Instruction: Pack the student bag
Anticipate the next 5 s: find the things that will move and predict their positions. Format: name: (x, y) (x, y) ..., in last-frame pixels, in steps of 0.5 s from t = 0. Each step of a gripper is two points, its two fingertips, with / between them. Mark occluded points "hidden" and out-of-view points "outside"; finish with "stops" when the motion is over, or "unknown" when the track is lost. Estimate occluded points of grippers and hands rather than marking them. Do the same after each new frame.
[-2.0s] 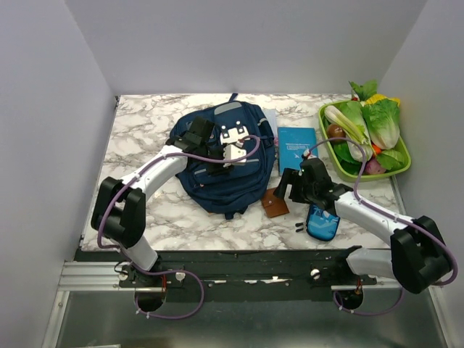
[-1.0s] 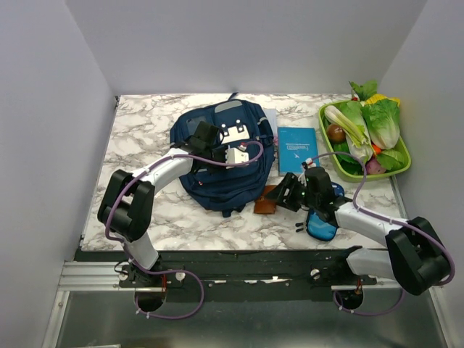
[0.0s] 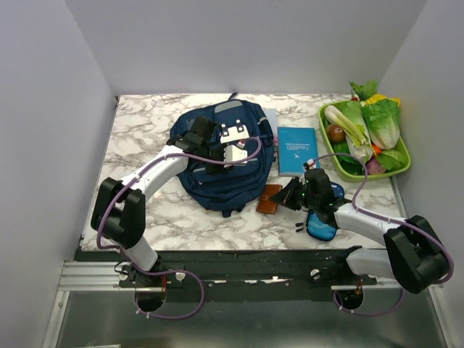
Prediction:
brown leather wallet: (269, 199) (269, 196) (269, 189) (257, 177) (246, 165) (236, 156) (235, 156) (236, 157) hidden hidden hidden
left gripper: (225, 171)/(228, 165) (224, 175)/(227, 170) (228, 166)/(229, 163) (229, 161)/(230, 158) (230, 155)/(232, 152) (229, 151)/(232, 148) (227, 154)/(230, 151) (223, 152)/(227, 148) (206, 146)/(213, 141) (192, 150)/(201, 144) (184, 150)/(193, 143)
right gripper: (270, 198)/(276, 202) (271, 195)/(275, 198) (270, 188)/(273, 191) (260, 176)/(263, 179) (251, 163)/(253, 167) (242, 153)/(244, 157) (241, 152)/(246, 159) (243, 166)/(250, 176) (233, 179)/(238, 188) (217, 170)/(222, 178) (204, 165)/(209, 171)

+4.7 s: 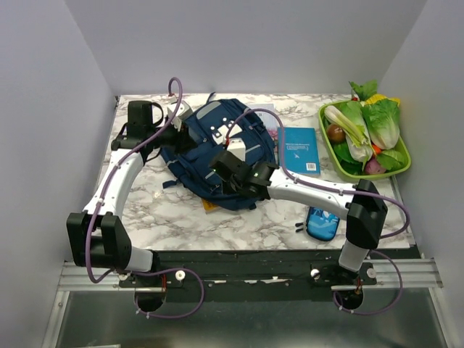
left gripper: (187, 152)/(196, 145) (182, 150)/(191, 142) (179, 152)/(189, 143) (180, 159)/(190, 152) (179, 161)/(189, 154) (193, 189)/(201, 180) (202, 191)/(208, 183) (211, 193)/(216, 187) (216, 192)/(220, 187) (219, 187)/(221, 184) (217, 187)/(219, 183)
right gripper: (210, 167)/(215, 174) (199, 163)/(204, 169) (192, 161)/(197, 167) (191, 160)/(195, 166) (190, 162)/(194, 167) (203, 173)/(206, 176) (214, 178)/(217, 182) (225, 184)/(228, 187) (235, 185)/(238, 188) (247, 181)/(250, 183) (266, 166)/(269, 168)

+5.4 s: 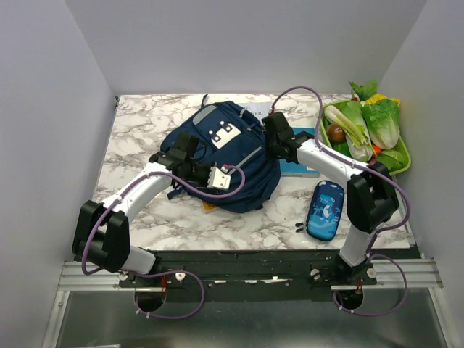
navy blue backpack: (222, 157) (220, 160) (219, 162) (213, 164) (208, 167) (207, 165) (203, 160) (203, 178) (194, 189) stops
left gripper: (211, 190)/(215, 185) (207, 188)/(212, 182) (219, 187)/(225, 180) (240, 186)/(245, 179) (244, 183)/(247, 177) (240, 188)/(243, 183) (238, 187)/(241, 183) (224, 190)/(226, 187) (210, 210)/(212, 206) stops
right gripper: (266, 154)/(270, 157) (270, 154)/(274, 158) (271, 160)/(276, 164) (266, 171)/(271, 175) (259, 183)/(262, 188) (259, 185)/(262, 190) (258, 186)/(262, 191) (261, 151)/(266, 160) (253, 156)/(263, 167) (244, 172)/(255, 180) (240, 171)/(247, 178)

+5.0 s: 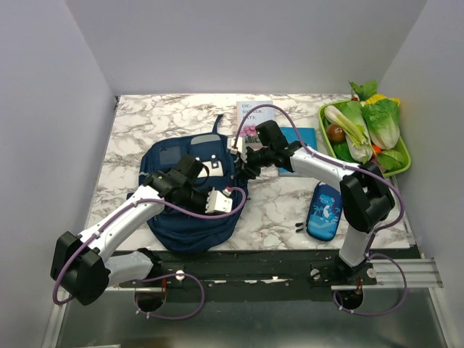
navy blue backpack: (193, 191) (193, 190) (194, 189) (195, 188) (197, 186) (200, 184) (200, 182) (199, 182) (199, 184) stops
left gripper: (207, 212)/(210, 208) (207, 210)/(210, 207) (209, 207)/(211, 203) (208, 202)/(212, 198) (210, 197)/(214, 193) (214, 193)/(217, 190) (213, 193)/(217, 190) (211, 192)/(215, 189) stops
right gripper: (239, 171)/(246, 178) (240, 174)/(244, 179) (243, 175)/(246, 179) (245, 182)/(248, 185) (245, 190)/(248, 193) (246, 196)/(249, 199) (245, 202)/(250, 206) (250, 193)/(257, 201) (248, 190)/(258, 201) (243, 192)/(254, 204) (242, 191)/(251, 200)

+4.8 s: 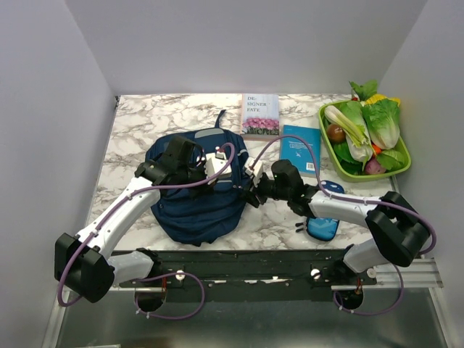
navy blue backpack: (197, 185) (197, 185) (198, 184) (199, 183) (202, 179) (204, 174) (203, 172) (206, 171) stops
blue patterned pencil case: (325, 211) (325, 211) (325, 211) (325, 211) (325, 211) (325, 211) (325, 211) (325, 211) (325, 211) (318, 208) (299, 205)
left gripper: (208, 193)/(212, 190) (208, 194)/(212, 191) (210, 192)/(214, 189) (213, 192)/(217, 189) (218, 182)/(222, 180) (226, 171)/(230, 168) (226, 165)/(230, 162) stops
right gripper: (241, 193)/(252, 204) (243, 189)/(249, 194) (244, 189)/(247, 192) (242, 202)/(245, 205) (228, 206)/(231, 209) (209, 210)/(212, 213) (191, 206)/(195, 209) (220, 209)/(233, 222) (296, 193)/(306, 207) (321, 189)/(331, 206) (302, 194)/(318, 215)

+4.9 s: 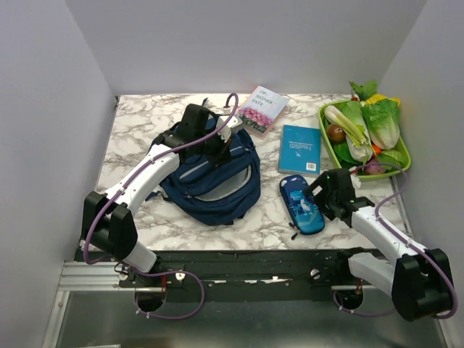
navy blue backpack: (207, 171) (207, 171) (207, 171) (205, 171) (205, 171) (205, 171) (206, 171) (207, 170) (198, 167) (200, 168) (204, 171)
blue patterned pencil case: (302, 204) (290, 206) (273, 201) (264, 187) (264, 184) (268, 181) (263, 180) (235, 187) (220, 171) (221, 170) (226, 174)
left gripper: (225, 162)/(229, 159) (225, 162)/(229, 159) (225, 163)/(229, 160) (224, 164)/(228, 161) (224, 164)/(228, 161) (224, 164)/(228, 161) (224, 162)/(227, 159) (223, 158)/(227, 155) (212, 153)/(215, 150) (214, 154)/(217, 151) (219, 156)/(223, 153)
right gripper: (304, 192)/(320, 213) (294, 201)/(312, 222) (272, 201)/(292, 218) (260, 189)/(277, 203) (260, 189)/(273, 200) (265, 189)/(275, 198) (260, 187)/(270, 194) (237, 190)/(247, 194) (223, 168)/(232, 175) (225, 166)/(233, 174) (238, 175)/(245, 184)

